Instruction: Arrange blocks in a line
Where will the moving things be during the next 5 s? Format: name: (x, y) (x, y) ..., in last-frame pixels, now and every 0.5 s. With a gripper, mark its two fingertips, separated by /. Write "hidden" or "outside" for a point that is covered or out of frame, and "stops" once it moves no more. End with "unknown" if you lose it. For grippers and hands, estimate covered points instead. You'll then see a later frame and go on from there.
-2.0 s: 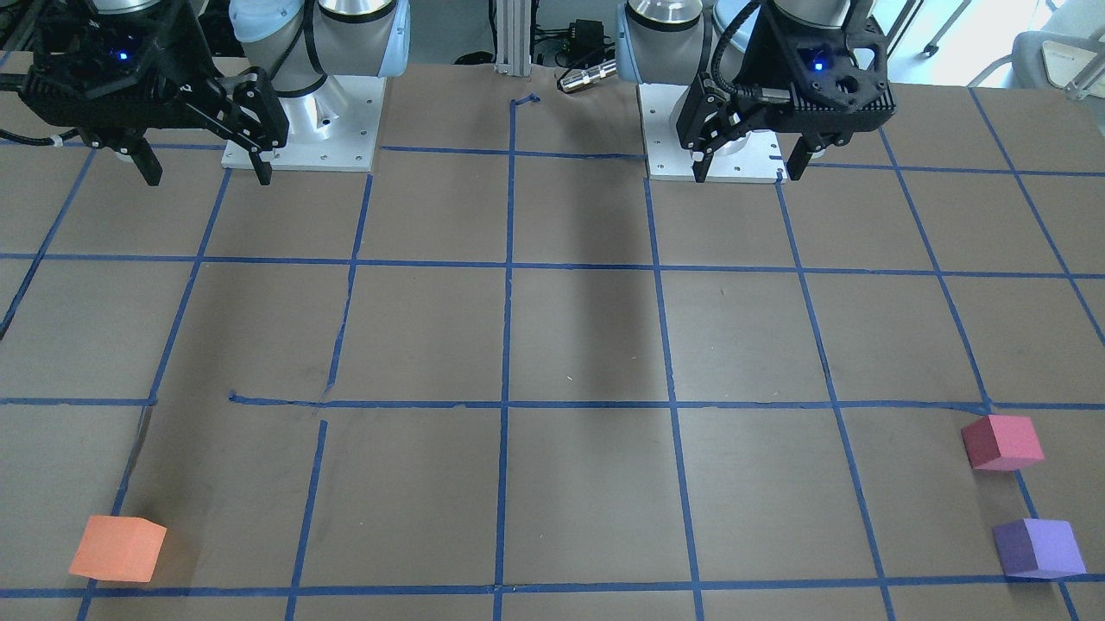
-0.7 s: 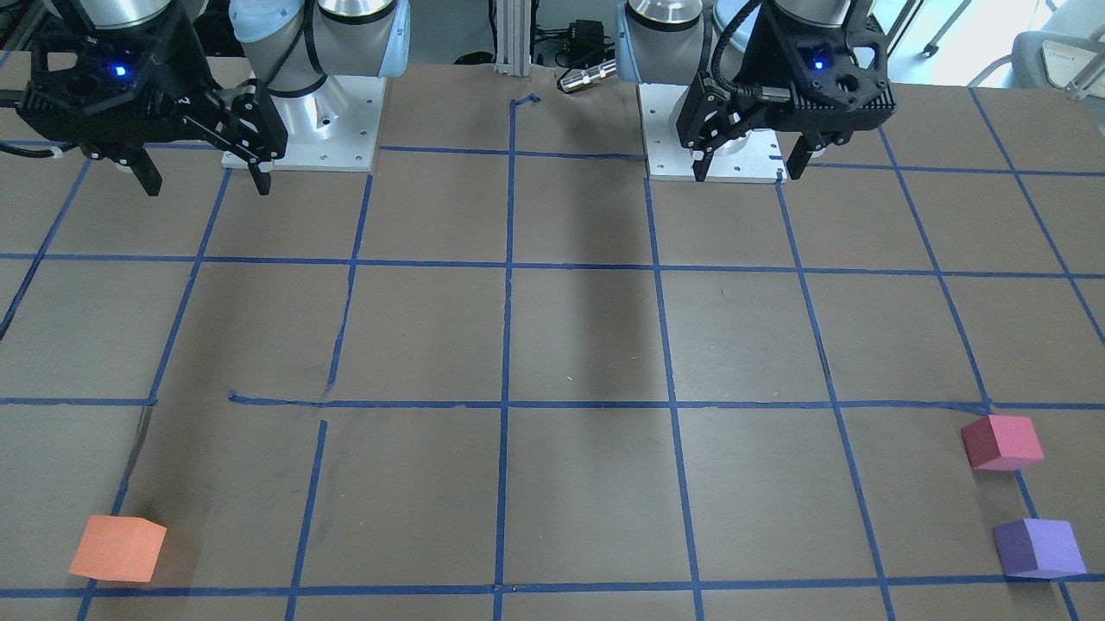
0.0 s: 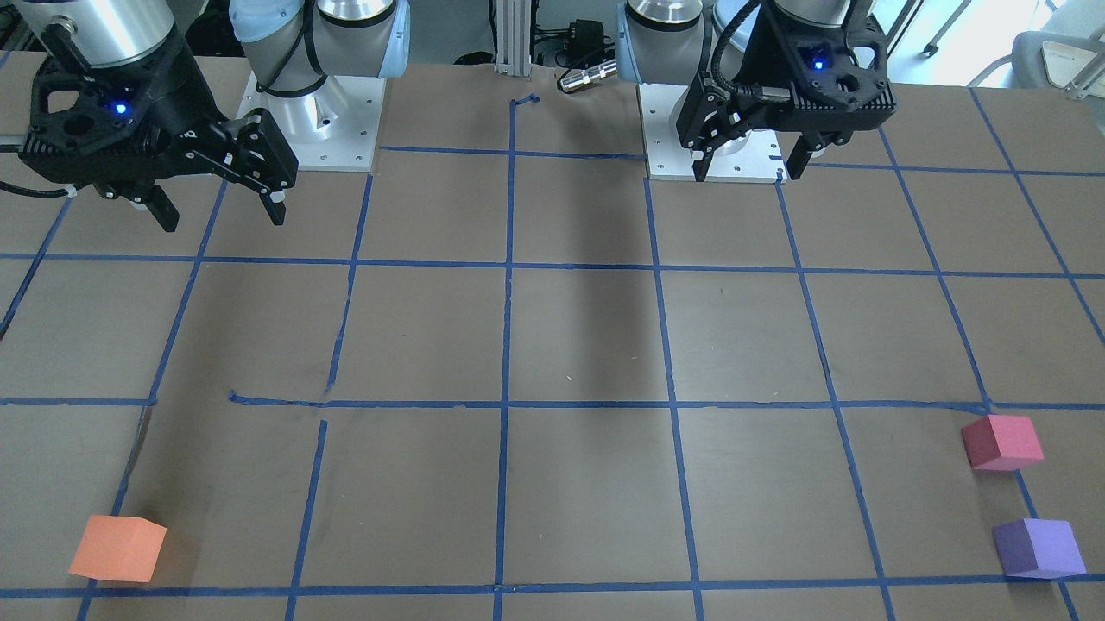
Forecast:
orange block: (117, 549) (117, 549) (117, 549) (117, 549) (117, 549) (160, 549) (246, 550) (331, 550) (395, 530) (459, 508) (523, 487)
robot's left gripper: (786, 176)/(701, 178) (785, 178)/(700, 181) (785, 178)/(700, 181) (786, 176)/(701, 178) (791, 176)/(706, 179) (797, 175)/(712, 179) (797, 176)/(711, 180) (798, 176)/(713, 180) (804, 180)/(720, 185) (807, 194)/(724, 200) (815, 182)/(730, 188)
robot's right gripper: (277, 222)/(178, 227) (191, 356)/(95, 358) (110, 509)/(21, 507) (118, 555)/(37, 551) (145, 555)/(72, 551) (146, 555)/(95, 553) (160, 564)/(112, 564) (350, 548)/(301, 556) (520, 494)/(476, 498) (561, 482)/(521, 486) (557, 483)/(516, 487)

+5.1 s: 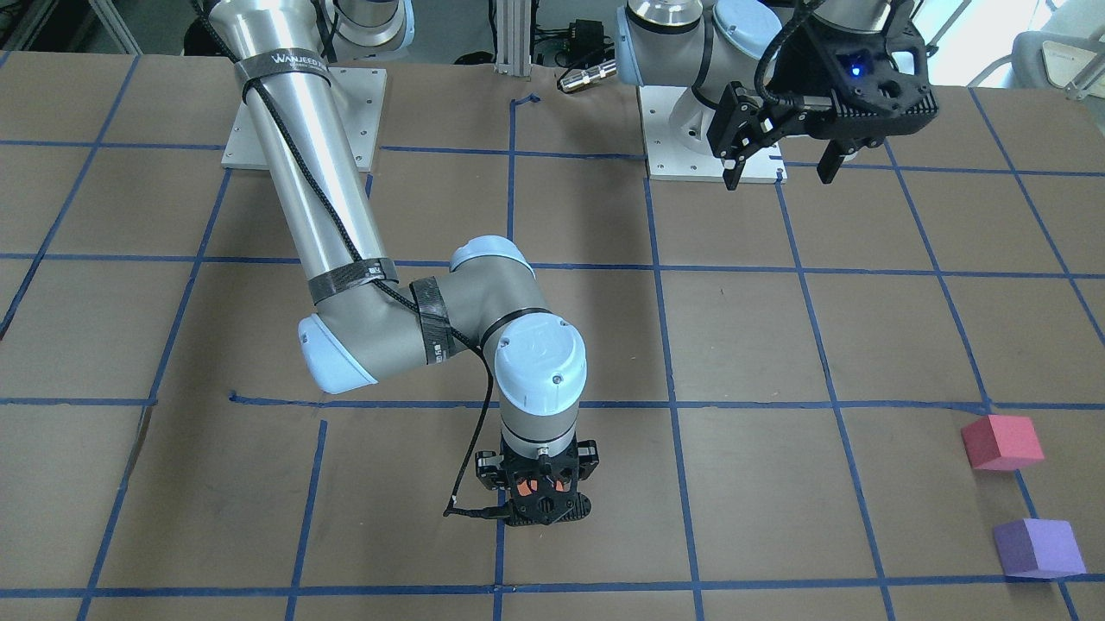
robot's left gripper: (817, 180)/(731, 186) (825, 164)/(737, 169) (823, 153)/(735, 158) (822, 147)/(735, 151) (819, 145)/(733, 150) (814, 153)/(729, 158) (827, 197)/(738, 202) (808, 247)/(722, 252) (742, 358)/(662, 365) (662, 431)/(585, 437) (608, 483)/(532, 489)
robot's right gripper: (555, 484)/(515, 488) (548, 487)/(508, 490) (547, 487)/(506, 490) (555, 484)/(485, 488) (419, 466)/(338, 463) (295, 380)/(202, 381) (285, 230)/(187, 230) stops

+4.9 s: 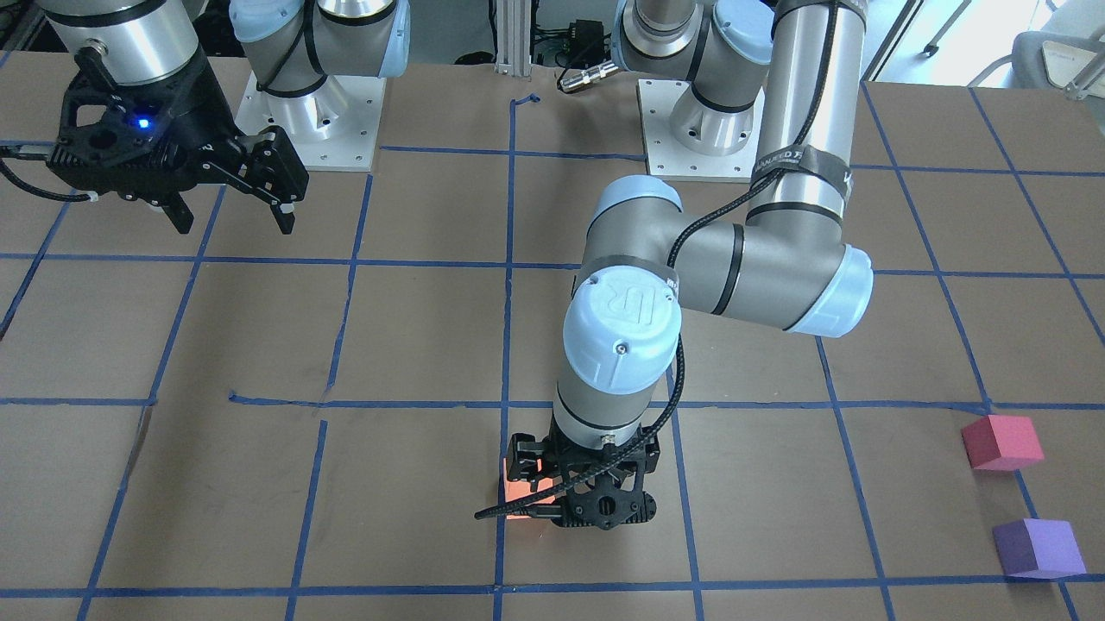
orange block: (528, 486) hidden hidden hidden hidden (542, 474) (613, 475) (748, 472) (875, 469) (958, 474) (1042, 479)
robot's left gripper: (614, 475)/(537, 480) (573, 507)/(500, 515) (567, 511)/(499, 516) (570, 499)/(503, 503) (560, 491)/(513, 495) (559, 475)/(521, 480) (615, 475)/(576, 484) (772, 473)/(732, 483) (919, 475)/(877, 481) (1008, 476)/(967, 476) (1059, 490)/(1020, 488)

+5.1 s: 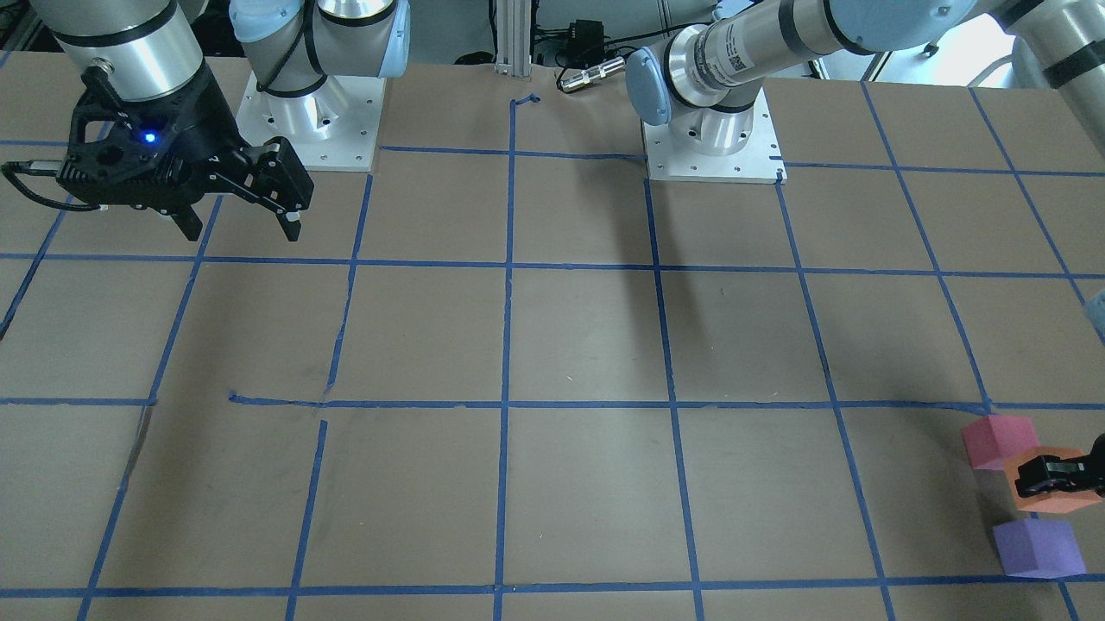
orange block: (1052, 480) (1051, 484) (1050, 489) (1040, 490) (1025, 488) (1019, 489) (1019, 489) (1024, 487) (1019, 485) stops
robot's left gripper: (1060, 491)/(1021, 488) (1063, 494)/(1024, 490) (1060, 499)/(1022, 497) (1053, 502)/(1016, 500) (1033, 499)/(997, 497) (1024, 500)/(989, 498) (1026, 503)/(990, 500) (1033, 496)/(998, 494) (1032, 494)/(998, 492) (1021, 492)/(987, 491) (1020, 493)/(986, 492)

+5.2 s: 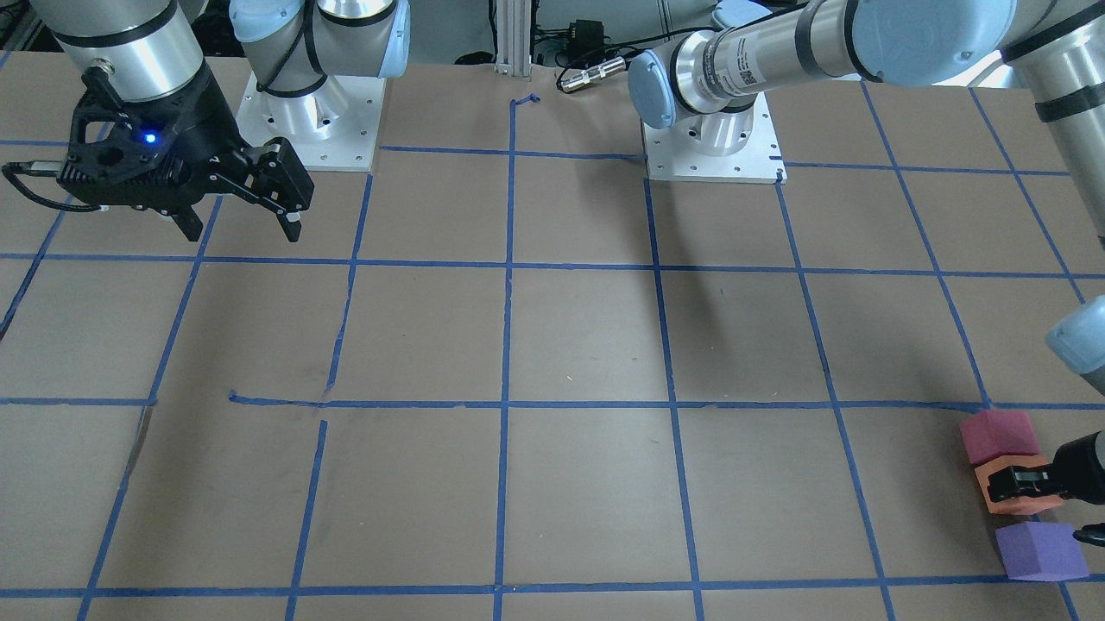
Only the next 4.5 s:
robot's left gripper: (1025, 495)/(991, 494) (1025, 495)/(991, 494) (1048, 489)/(988, 487) (1063, 445)/(997, 439) (1046, 307)/(966, 297) (905, 248)/(818, 251) (781, 247)/(695, 250) (766, 227)/(682, 231) (762, 215)/(680, 220) (761, 216)/(679, 221)

